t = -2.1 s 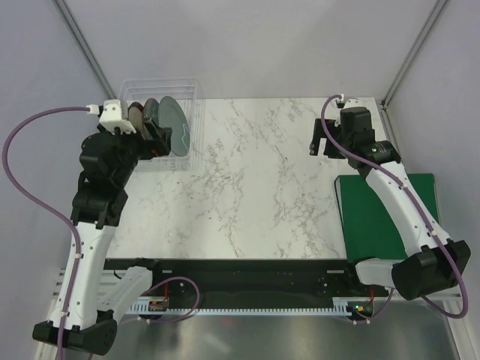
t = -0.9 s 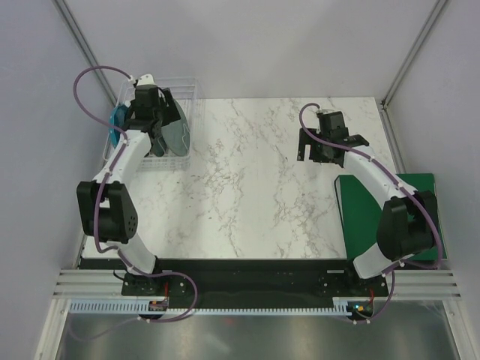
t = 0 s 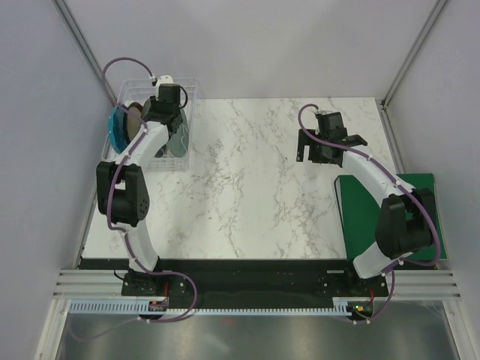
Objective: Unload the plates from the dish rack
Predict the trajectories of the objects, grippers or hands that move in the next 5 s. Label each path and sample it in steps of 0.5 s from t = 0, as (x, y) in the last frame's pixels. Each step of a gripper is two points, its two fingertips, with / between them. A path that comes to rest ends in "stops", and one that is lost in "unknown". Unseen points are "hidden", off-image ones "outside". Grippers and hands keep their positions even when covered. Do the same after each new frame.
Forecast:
grey-green plate: (175, 127) (184, 125) (184, 124) (184, 124) (184, 124) hidden hidden (185, 115) (190, 102) (214, 112) (248, 149)
robot's left gripper: (162, 118)/(172, 116) (169, 92)/(169, 92) (161, 101)/(182, 101) (172, 107)/(194, 108) (184, 111)/(207, 114) (178, 118)/(199, 119) (182, 124)/(182, 124) (180, 116)/(180, 116) (171, 98)/(171, 98) (207, 118)/(207, 118) (235, 147)/(235, 147)
robot's right gripper: (298, 158)/(322, 159) (298, 157)/(322, 159) (297, 159)/(321, 160) (296, 161)/(320, 163) (295, 164)/(319, 165) (294, 167)/(317, 169) (294, 170)/(317, 172) (292, 172)/(315, 174) (286, 170)/(308, 171) (279, 150)/(299, 150) (277, 151)/(293, 153)

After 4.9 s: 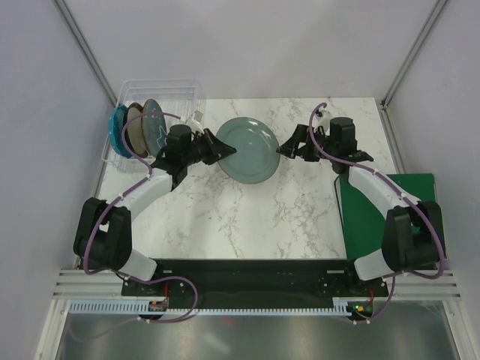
grey-green plate: (247, 150) (254, 145) (263, 139) (298, 113) (291, 115) stops
robot's left gripper: (234, 150)/(234, 150) (241, 148)/(241, 148) (237, 140)/(247, 134) (179, 114)/(203, 109) (151, 117)/(177, 111) (140, 123)/(165, 116) (131, 129)/(154, 123) (144, 127)/(144, 127) (146, 125)/(146, 125) (143, 117)/(143, 117) (143, 111)/(143, 111)
robot's right gripper: (278, 150)/(294, 152) (271, 151)/(277, 153) (281, 141)/(281, 141) (312, 118)/(312, 118) (303, 121)/(304, 121) (298, 116)/(310, 127) (306, 115)/(325, 123) (311, 115)/(331, 122) (301, 130)/(321, 137) (302, 131)/(321, 138) (290, 131)/(310, 136)

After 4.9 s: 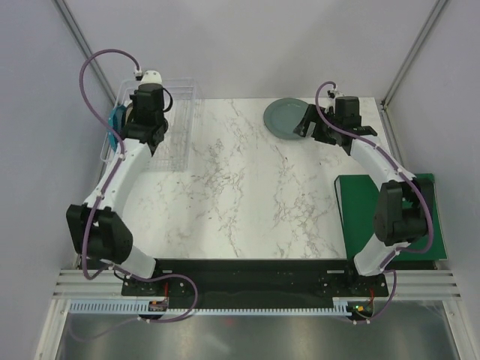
dark teal glossy plate: hidden (190, 116) (225, 130) (233, 132) (250, 132) (290, 117) (289, 116) (289, 111) (291, 110) (295, 110) (298, 113)
robot's left gripper: (140, 112)/(140, 112) (178, 125)/(178, 124) (210, 138)/(210, 138) (217, 138)/(218, 138) (194, 130)/(212, 123) (130, 113)/(156, 108) (113, 119)/(137, 115) (121, 121)/(141, 119) (123, 124)/(139, 122) (132, 125)/(133, 125) (132, 125)/(135, 125)
robot's right gripper: (294, 131)/(314, 137) (264, 130)/(280, 133) (251, 137)/(263, 140) (249, 139)/(249, 139) (259, 137)/(260, 138) (304, 121)/(305, 122) (302, 121)/(303, 122) (302, 116)/(303, 116) (304, 117)/(304, 118) (307, 115)/(308, 117) (305, 115)/(316, 123)

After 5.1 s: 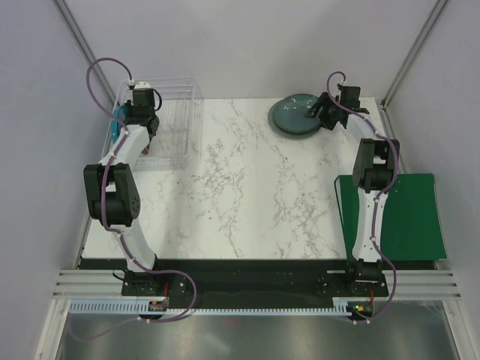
red-rimmed cream plate: (138, 128) (138, 128) hidden hidden hidden (229, 135) (233, 129) (255, 122) (291, 107) (295, 114) (302, 108)
robot's left gripper: (132, 125)/(135, 125) (131, 125)/(135, 125) (126, 124)/(130, 124) (111, 108)/(115, 108) (153, 113)/(157, 112) (208, 137)/(210, 136) (215, 134)/(217, 133) (212, 135)/(222, 131) (160, 118)/(182, 113) (112, 119)/(137, 112) (96, 122)/(122, 113)
robot's right gripper: (306, 116)/(317, 124) (311, 123)/(330, 130) (312, 116)/(333, 122) (299, 128)/(321, 133) (270, 125)/(286, 129) (253, 131)/(264, 134) (253, 135)/(254, 135) (265, 134)/(265, 134) (310, 112)/(311, 112) (311, 117)/(312, 117) (320, 115)/(321, 115)

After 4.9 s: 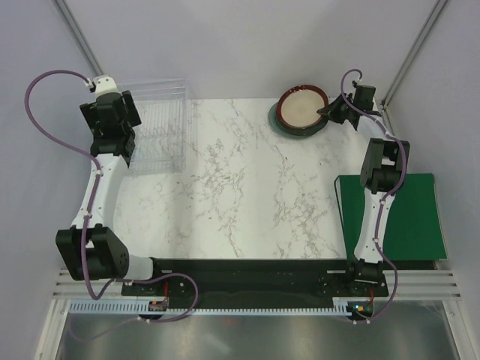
robot's left gripper: (99, 122)/(125, 113) (98, 129)/(122, 121) (96, 130)/(116, 124) (102, 136)/(115, 132) (109, 133)/(113, 133) (108, 133)/(112, 132) (107, 133)/(112, 132) (105, 132)/(110, 132) (95, 129)/(100, 129) (94, 128)/(99, 128) (89, 117)/(94, 117)
robot's right gripper: (319, 113)/(320, 114) (314, 110)/(323, 119) (315, 113)/(326, 121) (322, 94)/(335, 99) (318, 109)/(330, 115) (314, 114)/(326, 120) (312, 116)/(323, 122) (311, 117)/(323, 122) (310, 119)/(321, 124) stops

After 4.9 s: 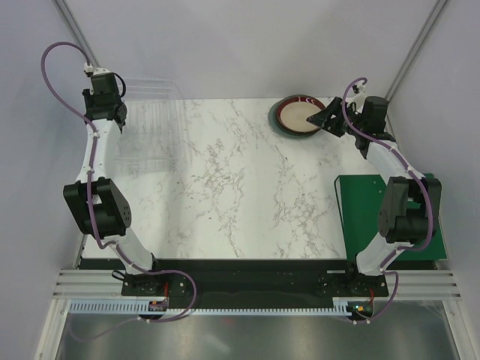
blue polka-dot plate: hidden hidden hidden hidden (201, 103) (230, 121) (242, 123) (255, 123) (272, 117) (296, 97) (303, 106)
robot's left gripper: (88, 118)/(94, 117) (91, 118)/(96, 118) (95, 118)/(100, 117) (117, 93)/(123, 93) (170, 100)/(175, 98) (212, 125)/(215, 123) (223, 125)/(225, 123) (232, 132)/(235, 130) (224, 134)/(231, 131) (208, 130)/(218, 128) (198, 130)/(209, 129)
robot's right gripper: (308, 119)/(319, 125) (307, 120)/(318, 126) (307, 121)/(317, 127) (303, 123)/(312, 128) (273, 128)/(281, 130) (268, 128)/(274, 131) (263, 132)/(267, 135) (262, 132)/(263, 134) (284, 122)/(287, 124) (305, 100)/(308, 103) (312, 112)/(315, 115)

